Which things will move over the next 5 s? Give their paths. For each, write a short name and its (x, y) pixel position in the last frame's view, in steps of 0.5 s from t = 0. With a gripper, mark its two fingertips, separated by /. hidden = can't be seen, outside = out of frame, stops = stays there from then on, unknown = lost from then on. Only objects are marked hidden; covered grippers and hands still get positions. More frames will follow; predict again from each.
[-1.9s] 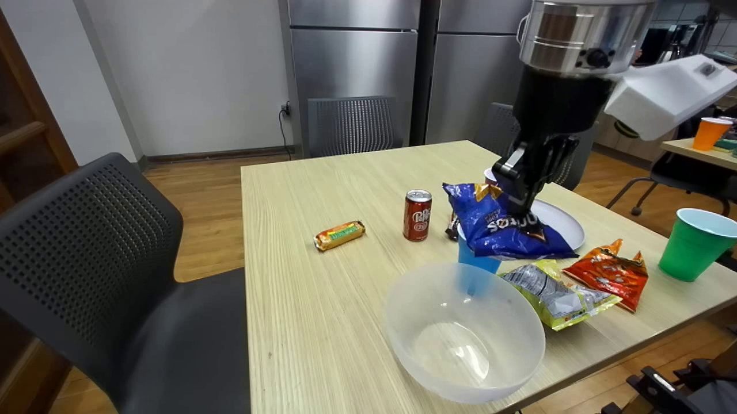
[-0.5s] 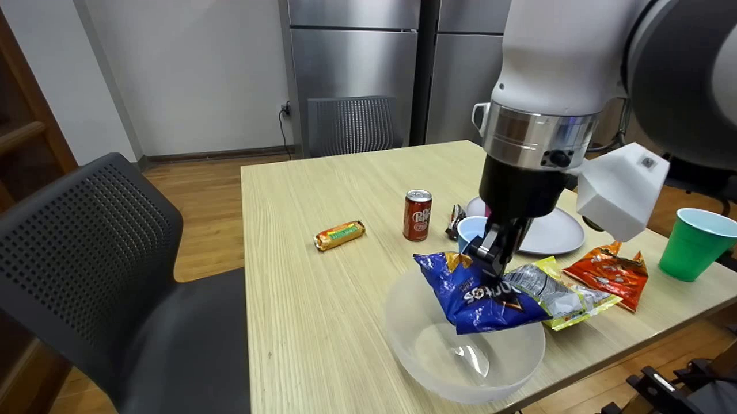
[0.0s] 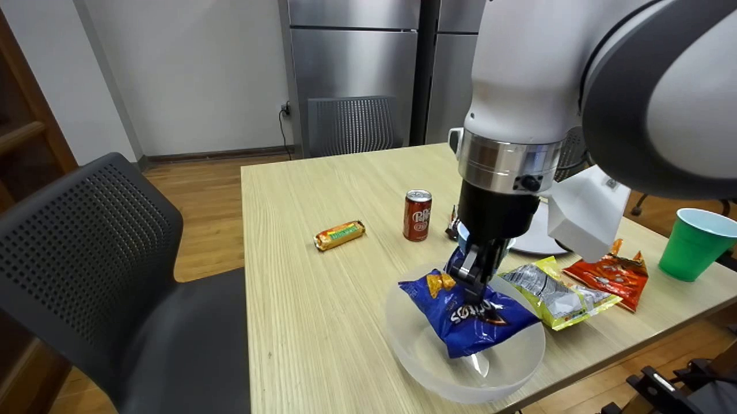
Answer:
blue Doritos bag: (466, 314) (446, 325) (439, 333) stops
gripper: (473, 299)/(472, 300) (458, 311)/(457, 314) (462, 295)/(447, 322) (463, 272)/(434, 310) (464, 241)/(431, 267) (467, 237)/(433, 261) (473, 236)/(437, 255) (481, 229)/(443, 244) (480, 224)/(443, 237) (477, 236)/(440, 250) (468, 244)/(448, 251)

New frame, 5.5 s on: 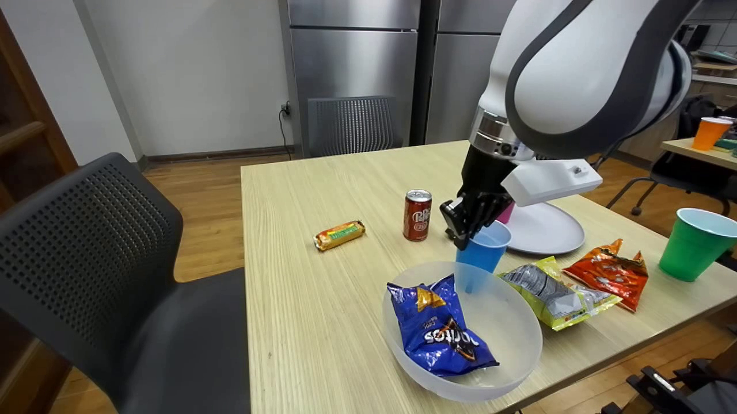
blue plastic cup: (479, 254) (476, 247) (486, 225) (505, 209) (528, 202) (551, 195) (576, 190) (590, 182) (582, 181) (574, 180) (563, 183)
gripper: (461, 246)/(459, 247) (461, 239)/(459, 239) (470, 213)/(468, 214) (489, 188)/(487, 189) (512, 179)/(510, 180) (539, 181)/(538, 181) (565, 174)/(563, 175) (580, 166)/(578, 167) (575, 164)/(573, 164) (562, 167)/(560, 167) (550, 171)/(548, 171)

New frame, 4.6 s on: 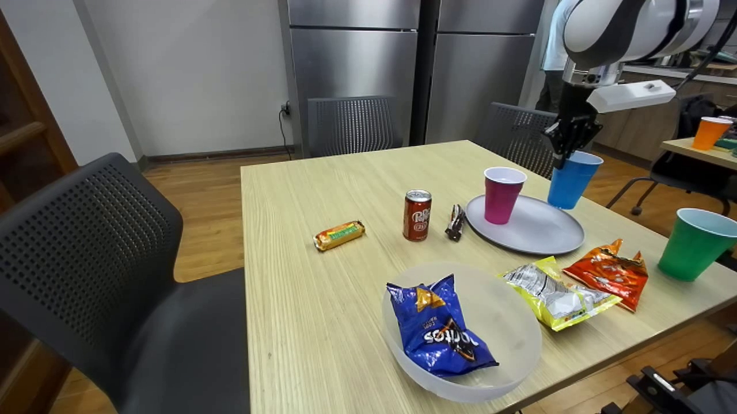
blue plastic cup: (572, 179) (560, 184) (551, 186) (547, 187) stops
gripper: (559, 168)/(558, 168) (547, 172)/(546, 173) (538, 176)/(536, 176) (538, 175)/(531, 177) (547, 164)/(523, 171) (555, 145)/(525, 153) (566, 134)/(536, 140) (591, 123)/(559, 128) (619, 126)/(585, 128) (653, 144)/(616, 145) (679, 170)/(639, 171)

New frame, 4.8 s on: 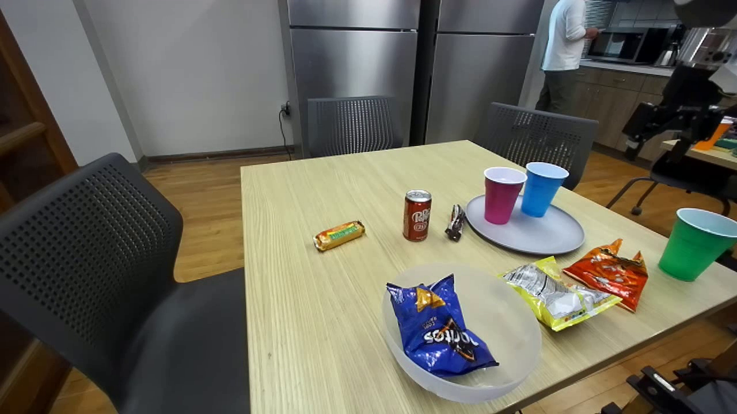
green plastic cup: (697, 244) (697, 244) (697, 244) (697, 244) (695, 244) (689, 242) (670, 230) (644, 212) (615, 202) (592, 201) (578, 204)
gripper: (670, 160)/(631, 161) (686, 185)/(645, 185) (696, 209)/(653, 208) (703, 223)/(658, 223) (689, 231)/(667, 231) (678, 228)/(675, 228) (668, 213)/(666, 213) (641, 193)/(639, 193) (607, 188)/(605, 188) (584, 187)/(583, 187) (568, 193)/(567, 194)

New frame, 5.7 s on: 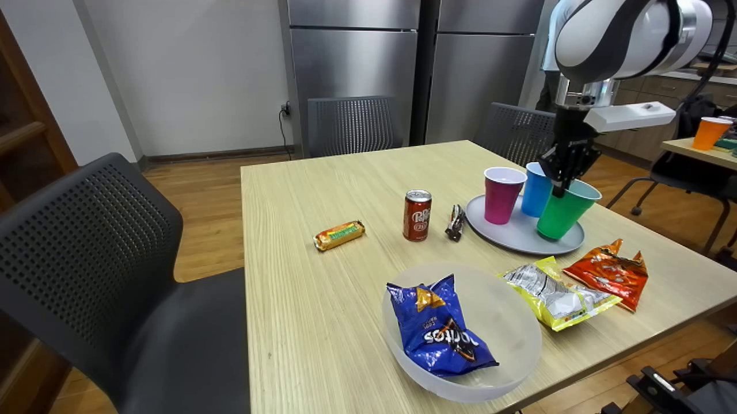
gripper: (560, 196)/(558, 197) (570, 190)/(550, 195) (578, 177)/(546, 185) (592, 178)/(559, 187) (618, 195)/(585, 205) (638, 214)/(610, 226) (637, 226)/(618, 241) (630, 237)/(615, 253) (632, 241)/(620, 258) (635, 244)/(624, 261) (635, 251)/(625, 269)

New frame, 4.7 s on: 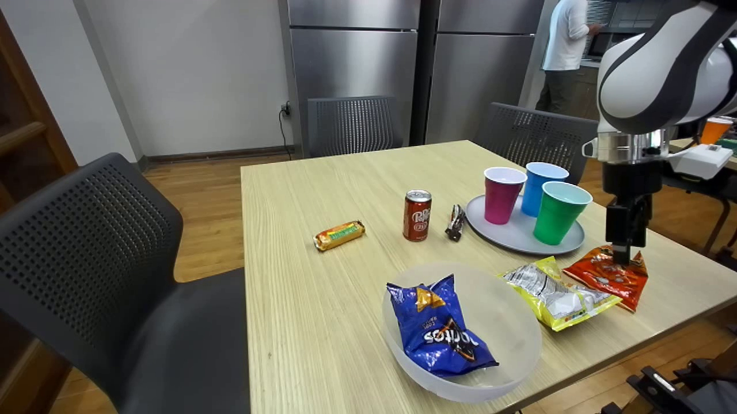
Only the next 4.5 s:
red-orange Cheetos bag: (610, 275) (610, 275) (610, 275) (611, 275) (611, 274) (609, 270) (606, 262) (603, 251) (593, 236) (570, 227)
gripper: (635, 247)/(625, 264) (636, 253)/(625, 271) (633, 253)/(622, 271) (629, 260)/(622, 271) (624, 266)/(623, 267) (624, 265)/(623, 265) (617, 255)/(617, 255) (616, 243)/(616, 243) (610, 228)/(609, 228) (577, 217)/(577, 217)

